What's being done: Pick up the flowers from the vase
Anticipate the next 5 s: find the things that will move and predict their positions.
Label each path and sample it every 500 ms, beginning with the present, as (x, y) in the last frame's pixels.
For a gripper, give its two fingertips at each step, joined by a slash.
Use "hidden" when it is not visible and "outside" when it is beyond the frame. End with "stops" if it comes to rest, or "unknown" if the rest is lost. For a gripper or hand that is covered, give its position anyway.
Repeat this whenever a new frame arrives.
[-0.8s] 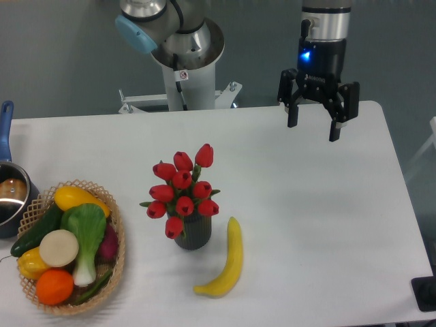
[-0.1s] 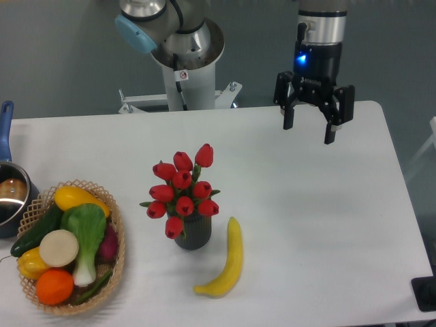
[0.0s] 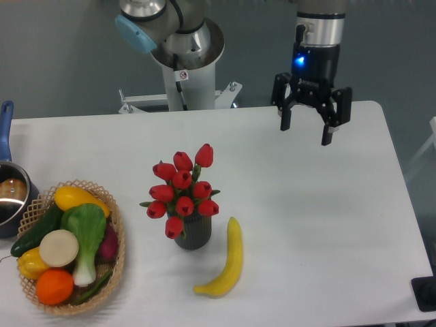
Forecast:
red tulip bouquet: (183, 192) (183, 192) (183, 192) (183, 192) (183, 192) (183, 192) (182, 191) (179, 190) (178, 185) (181, 166) (182, 146)
gripper: (325, 142)/(287, 129) (294, 159)/(255, 143) (244, 176)/(210, 154) (225, 185)/(192, 159) (218, 197)/(187, 169) (208, 210)/(179, 180) (200, 211)/(171, 181) (190, 208)/(173, 190) (189, 204)/(174, 189) (192, 188)/(175, 171) (187, 170)/(168, 153)

